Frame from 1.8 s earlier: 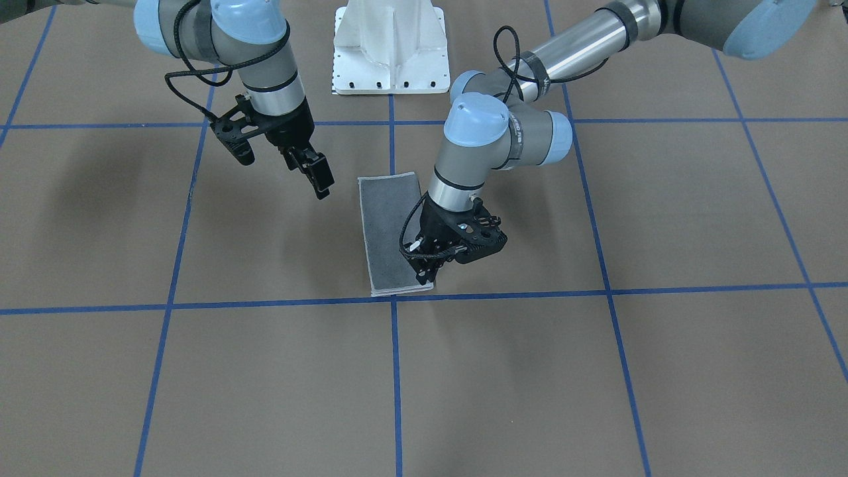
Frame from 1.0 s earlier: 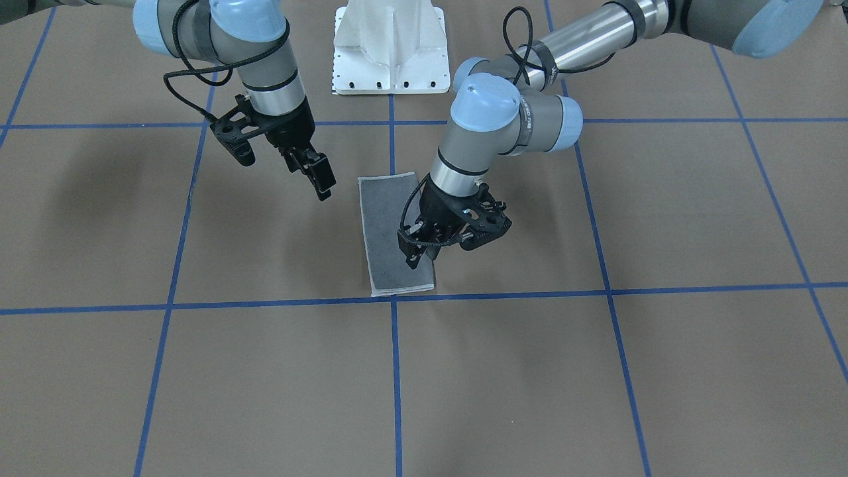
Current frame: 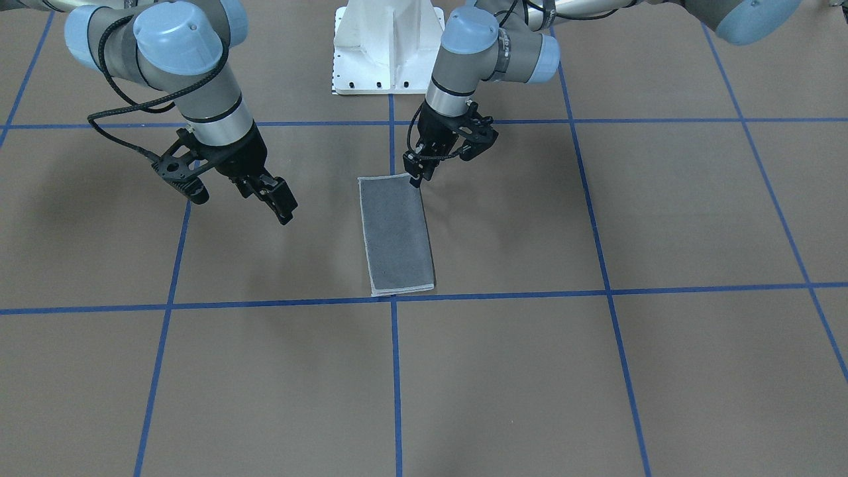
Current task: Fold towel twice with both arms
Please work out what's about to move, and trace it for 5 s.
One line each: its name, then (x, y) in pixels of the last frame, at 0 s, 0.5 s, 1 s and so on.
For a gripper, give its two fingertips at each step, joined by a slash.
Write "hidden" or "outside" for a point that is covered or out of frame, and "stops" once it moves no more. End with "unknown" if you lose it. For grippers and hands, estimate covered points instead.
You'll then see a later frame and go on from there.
robot's left gripper: (425, 179)/(414, 186) (418, 173)/(410, 178) (416, 172)/(409, 176) (411, 174)/(411, 174) (410, 167)/(410, 167) (430, 160)/(430, 160) (414, 165)/(414, 166) (400, 208)/(400, 208) (394, 247)/(394, 247) (402, 263)/(402, 263) (410, 265)/(410, 265)

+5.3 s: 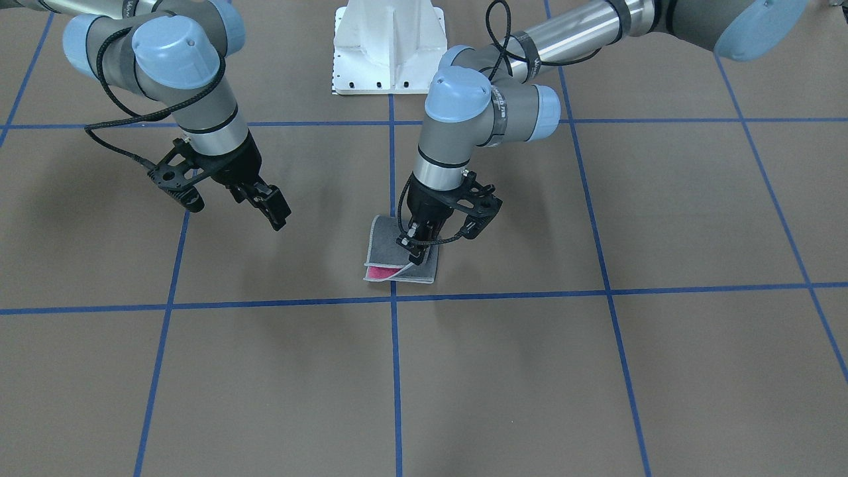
robot's left gripper: (415, 262)/(415, 262) (421, 260)/(421, 261) (434, 273)/(433, 274) (438, 270)/(432, 278) (441, 248)/(423, 269) (435, 238)/(417, 258) (444, 234)/(426, 253) (455, 215)/(437, 234) (496, 197)/(479, 213) (522, 195)/(505, 210) (524, 195)/(507, 211)
robot's right gripper: (281, 227)/(246, 202) (283, 227)/(248, 201) (284, 226)/(250, 201) (284, 226)/(250, 201) (285, 226)/(250, 201) (285, 226)/(250, 201) (285, 226)/(250, 201) (290, 227)/(255, 202) (338, 257)/(303, 234) (381, 305)/(341, 286) (395, 304)/(358, 298)

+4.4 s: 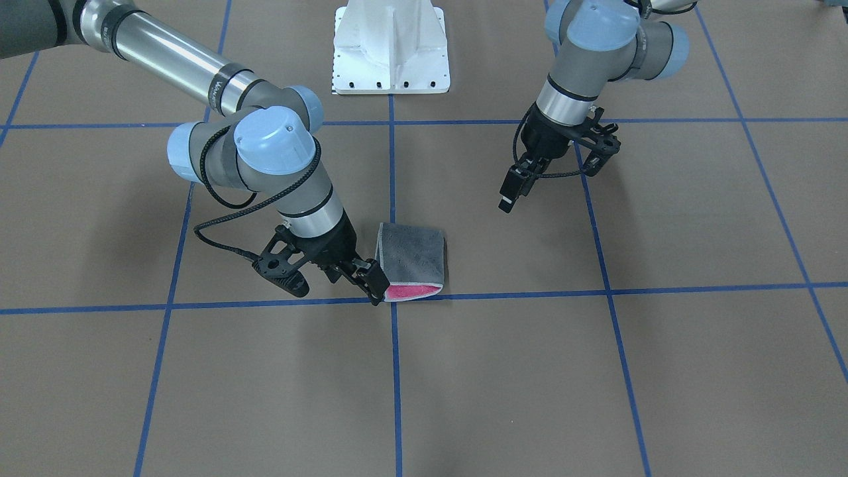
robot's right gripper: (378, 302)/(339, 281) (393, 304)/(355, 297) (414, 308)/(381, 307) (416, 314)/(384, 316) (413, 312)/(385, 314) (410, 311)/(384, 313) (406, 311)/(389, 312) (399, 309)/(399, 309) (387, 295)/(387, 295) (388, 298)/(384, 299) (400, 300)/(373, 303)

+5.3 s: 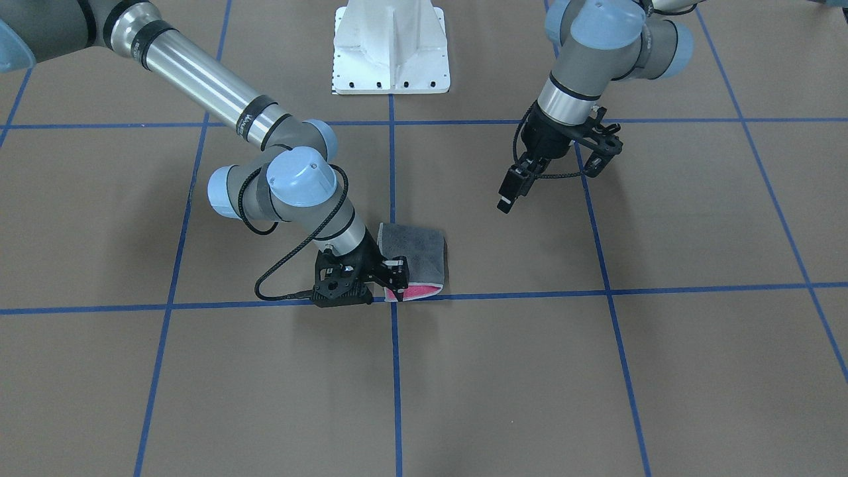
robot's right gripper: (402, 300)/(373, 302) (405, 300)/(381, 302) (406, 299)/(386, 301) (397, 300)/(396, 300) (399, 295)/(398, 295) (393, 282)/(392, 282) (388, 275)/(388, 275) (385, 266)/(385, 266) (378, 266)/(378, 266) (397, 270)/(368, 272) (400, 263)/(355, 266)

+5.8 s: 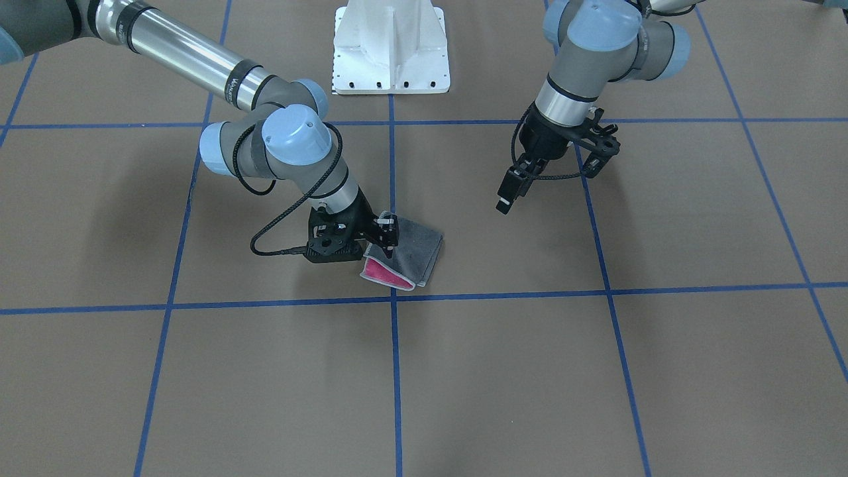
robot's left gripper: (518, 195)/(501, 211) (519, 196)/(502, 211) (518, 196)/(502, 212) (517, 196)/(500, 212) (516, 196)/(499, 212) (516, 195)/(499, 211) (529, 200)/(512, 215) (601, 196)/(576, 206) (741, 174)/(696, 174) (840, 162)/(790, 155) outside/(816, 159)
robot's right gripper: (392, 256)/(363, 258) (378, 256)/(378, 256) (377, 259)/(377, 259) (375, 266)/(375, 266) (380, 275)/(376, 275) (388, 287)/(355, 288) (342, 294)/(294, 295) (229, 289)/(176, 287) (98, 262)/(40, 263) outside outside

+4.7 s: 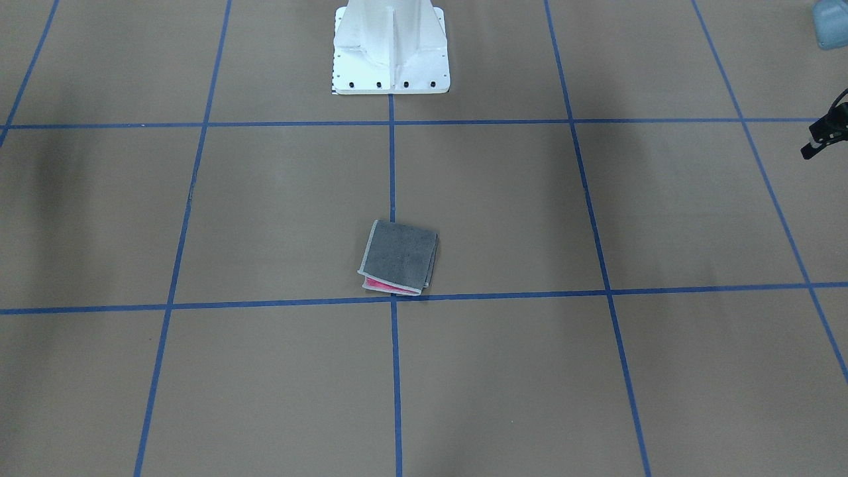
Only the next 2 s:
robot's left gripper: outside/(804, 156) outside/(819, 155) stops

